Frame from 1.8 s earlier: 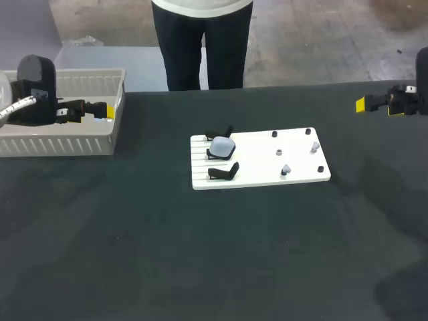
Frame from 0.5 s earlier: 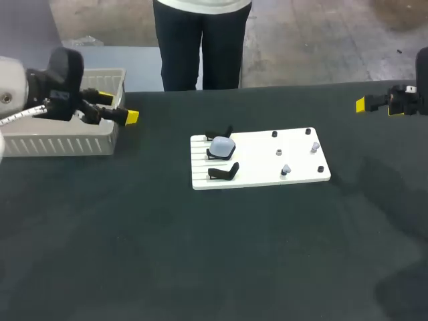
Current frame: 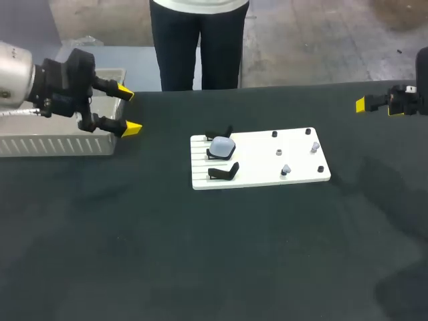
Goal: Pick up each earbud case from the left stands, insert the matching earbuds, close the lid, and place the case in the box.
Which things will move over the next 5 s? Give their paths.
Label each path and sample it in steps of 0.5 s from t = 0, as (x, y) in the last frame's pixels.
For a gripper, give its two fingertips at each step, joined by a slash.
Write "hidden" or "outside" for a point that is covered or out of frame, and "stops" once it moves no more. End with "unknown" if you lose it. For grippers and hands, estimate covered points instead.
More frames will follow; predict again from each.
robot's left gripper: (131, 97)/(139, 127) (139, 97)/(139, 127) (165, 110)/(169, 140) (189, 122)/(195, 151) (193, 124)/(198, 154) (201, 131)/(205, 159) (210, 131)/(214, 159) (217, 138)/(219, 158) (220, 143)/(221, 156) (221, 145)/(222, 156) (221, 146)/(222, 154)

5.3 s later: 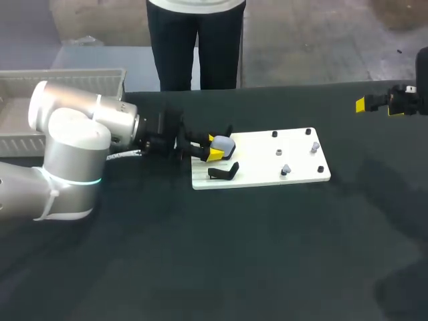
lavender earbud case: (223, 146) (233, 135) (244, 124) (254, 115) (261, 118) (265, 119) (260, 115) (253, 113) (246, 113) (238, 112) (234, 112)
robot's left gripper: (222, 147)/(222, 154) (222, 134)/(222, 140) (237, 121)/(238, 129) (254, 116)/(255, 124) (260, 118)/(261, 125) (266, 120)/(267, 128) (259, 120)/(260, 128) (257, 115)/(258, 123) (251, 118)/(252, 127) (241, 116)/(241, 123) (236, 115)/(237, 123)
robot's right gripper: (359, 109)/(389, 111) (359, 109)/(389, 111) (346, 114)/(375, 114) (303, 128)/(331, 123) (279, 130)/(306, 124) (274, 125)/(299, 120) (281, 115)/(306, 109) (311, 109)/(338, 102) (309, 127)/(337, 116) (315, 142)/(346, 128) (313, 147)/(346, 131)

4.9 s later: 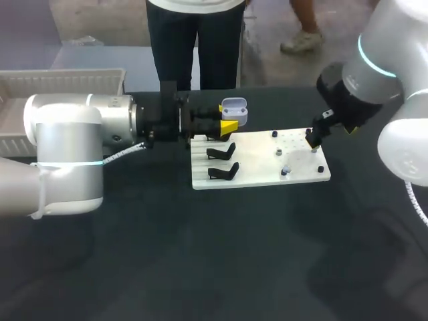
lavender earbud: (315, 146) (315, 146) (315, 146) (315, 146) (315, 146) (315, 146) (315, 146) (316, 145) (317, 135) (311, 117) (305, 111)
robot's right gripper: (315, 147)/(348, 131) (311, 152)/(344, 133) (307, 156)/(340, 138) (307, 153)/(333, 139) (312, 152)/(329, 143) (310, 152)/(325, 143) (311, 152)/(325, 144) (315, 150)/(320, 147) (317, 140)/(323, 136) (309, 118)/(315, 114) (303, 114)/(309, 111)

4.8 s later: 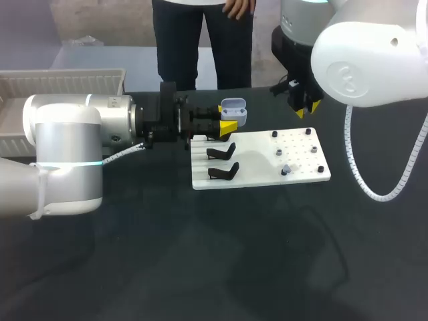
lavender earbud: (306, 112) (305, 111) (286, 112) (278, 107) (251, 95) (241, 100) (239, 105) (237, 104) (237, 104) (239, 105) (239, 109)
robot's right gripper: (302, 113)/(309, 110) (301, 112)/(309, 110) (283, 115)/(292, 115) (277, 111)/(285, 113) (251, 97)/(258, 99) (241, 100)/(249, 103) (238, 106)/(245, 108) (236, 105)/(244, 107) (236, 105)/(244, 107) (238, 106)/(245, 109) (237, 110)/(245, 112)

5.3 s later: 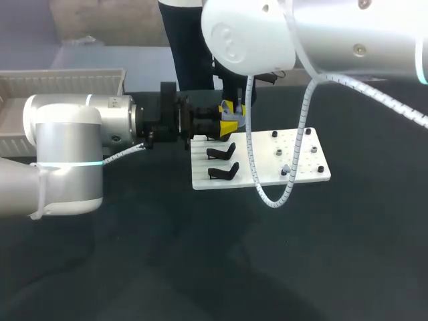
robot's right gripper: (238, 111)/(245, 113) (227, 101)/(251, 107) (239, 114)/(286, 118) (257, 126)/(306, 129) (256, 130)/(305, 133) (274, 165)/(318, 171) (271, 164)/(310, 179) (270, 165)/(305, 181) (275, 169)/(295, 179) (277, 170)/(294, 178) (278, 171)/(292, 178)

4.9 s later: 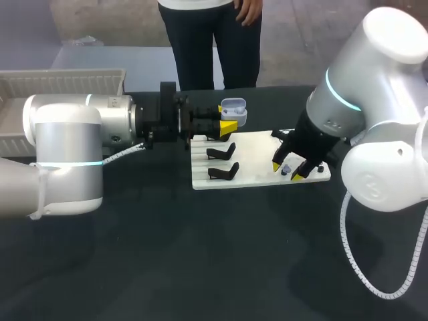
lavender earbud: (286, 169) (286, 169) (286, 169) (282, 164) (272, 154) (262, 144) (253, 133) (243, 122) (235, 106) (233, 108) (232, 108)
robot's right gripper: (277, 171)/(292, 178) (279, 172)/(290, 177) (282, 173)/(288, 177) (282, 169)/(289, 172) (273, 164)/(280, 164) (253, 143)/(261, 142) (244, 137)/(252, 136) (239, 129)/(247, 127) (231, 107)/(238, 104) stops

